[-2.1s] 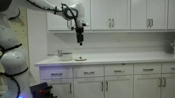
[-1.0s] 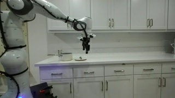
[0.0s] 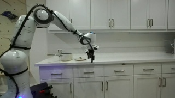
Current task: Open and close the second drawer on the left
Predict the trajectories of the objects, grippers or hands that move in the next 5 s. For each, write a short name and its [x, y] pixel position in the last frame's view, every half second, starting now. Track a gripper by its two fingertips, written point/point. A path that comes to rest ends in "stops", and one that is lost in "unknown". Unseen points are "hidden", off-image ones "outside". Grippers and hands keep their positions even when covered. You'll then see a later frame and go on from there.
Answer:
gripper: [92, 62]/[89, 59] [92, 65]/[90, 61] [92, 68]/[91, 63] [91, 69]/[90, 64] [91, 72]/[90, 66] [90, 74]/[89, 69] [89, 76]/[88, 70] [90, 76]/[88, 71] [90, 76]/[88, 72] [90, 77]/[88, 72] [91, 77]/[89, 73]

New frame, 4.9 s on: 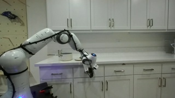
white drawer with metal handle: [89, 71] [89, 71] [89, 71] [89, 71] [89, 72] [89, 74] [90, 76] [90, 77] [90, 78] [91, 79] [91, 80]
gripper: [91, 77]/[89, 73] [91, 76]/[89, 73] [90, 74]/[90, 73] [90, 74]/[90, 73] [90, 74]/[90, 74] [90, 77]/[90, 76] [91, 81]/[91, 80] [92, 82]/[91, 81] [92, 85]/[92, 83] [92, 86]/[92, 85] [93, 87]/[93, 86]

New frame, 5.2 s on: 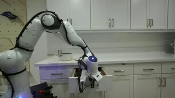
gripper: [93, 88]/[93, 86] [93, 89]/[93, 87] [93, 90]/[93, 89] [93, 91]/[93, 89] [93, 91]/[93, 90] [93, 91]/[93, 90] [95, 91]/[97, 85] [93, 89]/[97, 81] [94, 84]/[98, 78] [93, 67]/[96, 63] [93, 68]/[96, 64]

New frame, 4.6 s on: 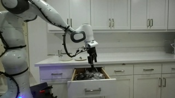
gripper: [93, 67]/[96, 62] [93, 68]/[96, 64] [93, 68]/[96, 64] [93, 68]/[96, 64] [93, 68]/[96, 64] [93, 70]/[97, 65] [90, 74]/[93, 67] [89, 77]/[93, 69] [91, 83]/[94, 75] [93, 87]/[94, 83] [94, 85]/[94, 85]

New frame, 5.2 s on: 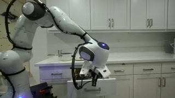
white drawer with metal handle: [92, 83] [92, 83] [92, 83] [92, 83] [91, 82] [91, 80] [91, 79] [90, 78] [90, 76] [89, 75] [89, 74]
gripper: [93, 86]/[93, 85] [94, 86]/[94, 86] [95, 86]/[95, 86] [93, 84]/[93, 84] [92, 84]/[92, 84] [92, 82]/[92, 82] [91, 80]/[91, 80] [90, 78]/[90, 78] [89, 77]/[89, 77] [87, 76]/[87, 76] [87, 75]/[87, 75]

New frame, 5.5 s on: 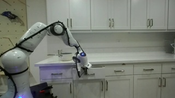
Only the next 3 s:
gripper: [86, 74]/[86, 74] [86, 72]/[86, 72] [85, 70]/[85, 70] [85, 69]/[85, 69] [85, 70]/[85, 68] [92, 71]/[92, 67] [103, 75]/[102, 71]

